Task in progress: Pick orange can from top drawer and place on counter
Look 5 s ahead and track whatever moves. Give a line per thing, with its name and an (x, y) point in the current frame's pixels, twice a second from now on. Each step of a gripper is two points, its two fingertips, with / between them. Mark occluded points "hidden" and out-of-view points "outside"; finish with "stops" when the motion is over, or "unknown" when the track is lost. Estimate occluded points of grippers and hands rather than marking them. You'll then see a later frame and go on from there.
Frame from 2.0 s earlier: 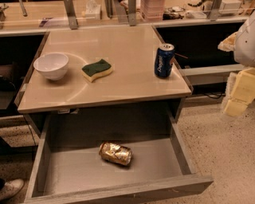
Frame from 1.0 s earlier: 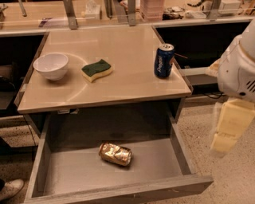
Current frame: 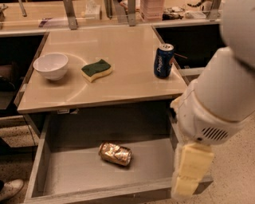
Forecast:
robot gripper with yellow fingers: (180, 197)/(171, 105) (145, 202)/(146, 128) (126, 202)/(133, 131) (104, 202)/(119, 134) (97, 201)/(117, 130) (92, 195)/(115, 127) (92, 183)/(116, 122) (94, 182)/(118, 122) (97, 182)/(120, 125) (101, 180)/(122, 126) (102, 178)/(123, 126)

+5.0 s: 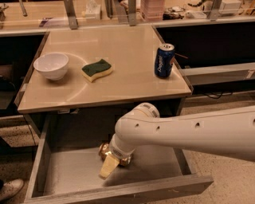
orange soda can: (115, 154) (115, 154) (114, 155) (114, 154) (119, 147) (127, 135) (133, 122) (133, 122) (135, 110) (137, 93) (135, 79)
robot gripper with yellow fingers: (102, 178)/(123, 126) (105, 177)/(123, 131) (109, 171)/(120, 141) (111, 166)/(119, 146) (116, 158)/(124, 139) (123, 147)/(132, 128) (128, 134)/(139, 114) (128, 134)/(138, 114) (130, 123)/(140, 102) (131, 106)/(142, 85) (130, 92)/(141, 71)

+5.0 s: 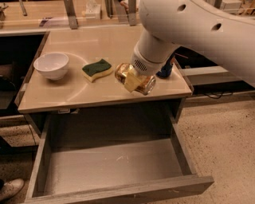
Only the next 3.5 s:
orange soda can: (135, 79) (131, 74) (129, 73) (131, 72) (132, 73) stops
robot gripper with yellow fingers: (130, 92)/(141, 71) (126, 86)/(136, 66) (124, 83)/(134, 65) (126, 82)/(136, 65) (127, 83)/(137, 65) (128, 83)/(138, 65) (128, 82)/(138, 65) (128, 82)/(141, 61)

